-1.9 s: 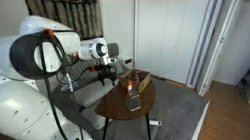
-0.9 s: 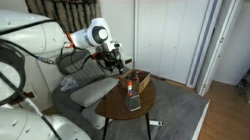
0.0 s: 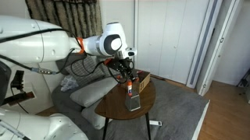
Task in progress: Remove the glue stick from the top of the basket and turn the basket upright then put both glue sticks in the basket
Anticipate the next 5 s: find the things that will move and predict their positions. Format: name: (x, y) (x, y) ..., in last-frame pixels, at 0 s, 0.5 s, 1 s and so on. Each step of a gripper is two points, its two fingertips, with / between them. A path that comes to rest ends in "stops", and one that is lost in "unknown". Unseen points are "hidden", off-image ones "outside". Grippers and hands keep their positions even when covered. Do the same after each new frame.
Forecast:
white glue stick with orange cap: (130, 88) (130, 88) (129, 88) (123, 86) (113, 84) (111, 87) (113, 88) stops
silver mesh basket: (132, 101) (132, 101) (132, 101) (127, 99) (122, 98) stops
gripper: (133, 82)/(125, 77) (133, 86)/(126, 82) (131, 87)/(128, 85) (125, 84)/(122, 83) (116, 83)/(113, 83) (113, 85)/(110, 85) (116, 86)/(112, 85) (120, 81)/(112, 79) (121, 84)/(112, 81) (125, 90)/(117, 86) (127, 91)/(118, 87)

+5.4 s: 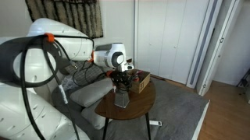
silver mesh basket: (122, 98) (122, 99) (126, 97) (128, 96) (128, 94) (129, 94) (129, 99) (128, 108) stops
gripper: (128, 91)/(119, 88) (128, 94)/(120, 92) (130, 91)/(122, 89) (133, 91)/(124, 89) (133, 90)/(123, 89) (134, 90)/(124, 89) (135, 92)/(124, 91) (134, 91)/(123, 90) (130, 93)/(119, 90) (126, 97)/(116, 95) (127, 100)/(117, 98)

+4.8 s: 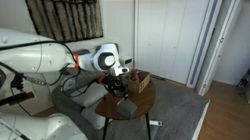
silver mesh basket: (127, 108) (127, 108) (126, 106) (124, 103) (123, 99) (121, 96) stops
gripper: (126, 99)/(116, 97) (129, 101)/(119, 99) (128, 103)/(123, 102) (127, 101)/(126, 101) (122, 101)/(122, 101) (124, 99)/(124, 99) (127, 100)/(125, 98) (130, 95)/(124, 91) (126, 82)/(119, 79) (121, 73)/(113, 73) (121, 74)/(111, 74)

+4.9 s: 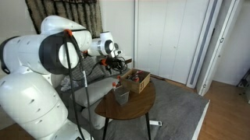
gripper: (121, 74)/(112, 74) (119, 74)/(110, 75) (120, 75)/(111, 76) (121, 75)/(112, 77) (121, 76)/(113, 78) (119, 78)/(116, 79) (119, 78)/(116, 79) (117, 72)/(114, 73) (116, 67)/(113, 68) (120, 75)/(116, 75) (123, 83)/(120, 83)

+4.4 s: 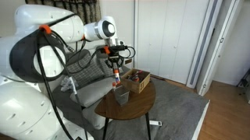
white glue stick with orange cap: (114, 88) (114, 88) (114, 88) (114, 88) (114, 88) (114, 88) (114, 88) (114, 88) (115, 88) (116, 85) (116, 78)
white glue stick with orange cap: (117, 76) (119, 83) (120, 89) (120, 93) (120, 96) stops
gripper: (119, 72)/(115, 73) (123, 82)/(119, 82) (123, 87)/(119, 86) (122, 89)/(118, 89) (125, 86)/(116, 86) (121, 81)/(110, 81) (118, 82)/(107, 83) (120, 84)/(110, 85) (118, 84)/(113, 85) (118, 84)/(114, 84) (117, 77)/(113, 78)

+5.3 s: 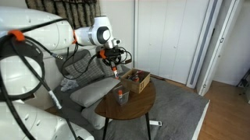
white glue stick with orange cap: (116, 73) (120, 77) (122, 81) (122, 85) (122, 86) (122, 86) (123, 87) (124, 87) (125, 89) (125, 91) (124, 93)
gripper: (117, 69)/(113, 70) (123, 72)/(119, 72) (124, 79)/(120, 78) (124, 82)/(120, 82) (124, 82)/(120, 82) (124, 82)/(120, 81) (125, 81)/(122, 81) (126, 83)/(122, 83) (127, 86)/(123, 85) stops

